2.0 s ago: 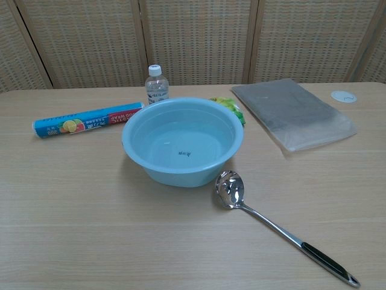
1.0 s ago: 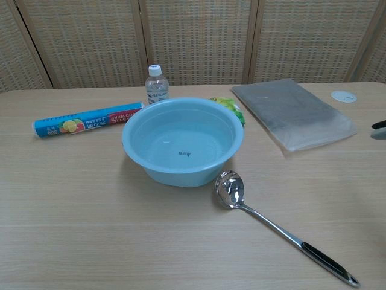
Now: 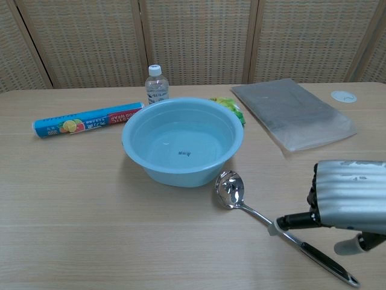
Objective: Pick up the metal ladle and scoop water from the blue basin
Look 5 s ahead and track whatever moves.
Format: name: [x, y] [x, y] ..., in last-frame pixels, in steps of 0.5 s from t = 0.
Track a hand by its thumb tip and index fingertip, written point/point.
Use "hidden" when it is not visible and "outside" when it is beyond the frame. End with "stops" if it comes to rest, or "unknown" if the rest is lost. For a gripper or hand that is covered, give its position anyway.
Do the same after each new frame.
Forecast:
metal ladle with black handle: [280, 228] [280, 228] [280, 227] [282, 223] [281, 207] [279, 204] stops
right robot hand: [337, 250]/[271, 232] [340, 264]/[306, 248] [342, 273]/[321, 258] [356, 267]/[334, 253] [346, 221]/[321, 218] [338, 187]/[320, 187] [354, 191]/[331, 167] [330, 205]/[317, 185] [316, 209]/[307, 192] [318, 212]/[312, 195] [323, 216]/[317, 199]

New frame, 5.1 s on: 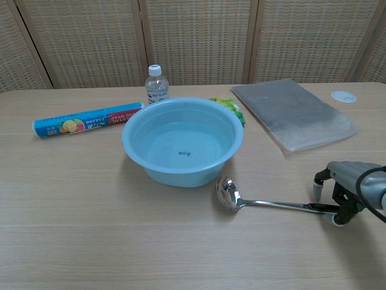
metal ladle with black handle: [279, 204] [279, 204] [278, 205] [288, 197] [322, 169] [324, 134] [273, 95] [230, 104] [225, 112] [224, 122] [218, 135]
right robot hand: [323, 216]/[317, 200] [320, 217]/[316, 203] [321, 213]/[317, 202] [334, 197]/[328, 187] [367, 158]/[363, 149] [367, 116]/[365, 108] [319, 81]/[314, 72] [271, 85]/[265, 78] [260, 89]/[253, 82] [256, 98]/[249, 92] [253, 110]/[245, 104]

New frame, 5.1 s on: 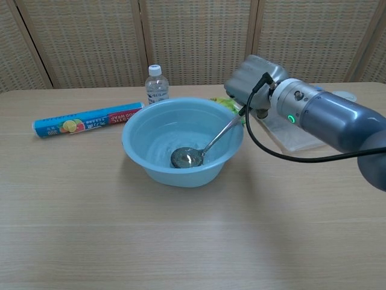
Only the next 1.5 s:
metal ladle with black handle: [217, 137] [220, 135] [229, 116] [235, 101]
right robot hand: [252, 112]/[244, 107] [256, 120]/[250, 112] [268, 97]/[262, 90] [275, 79]/[270, 72]

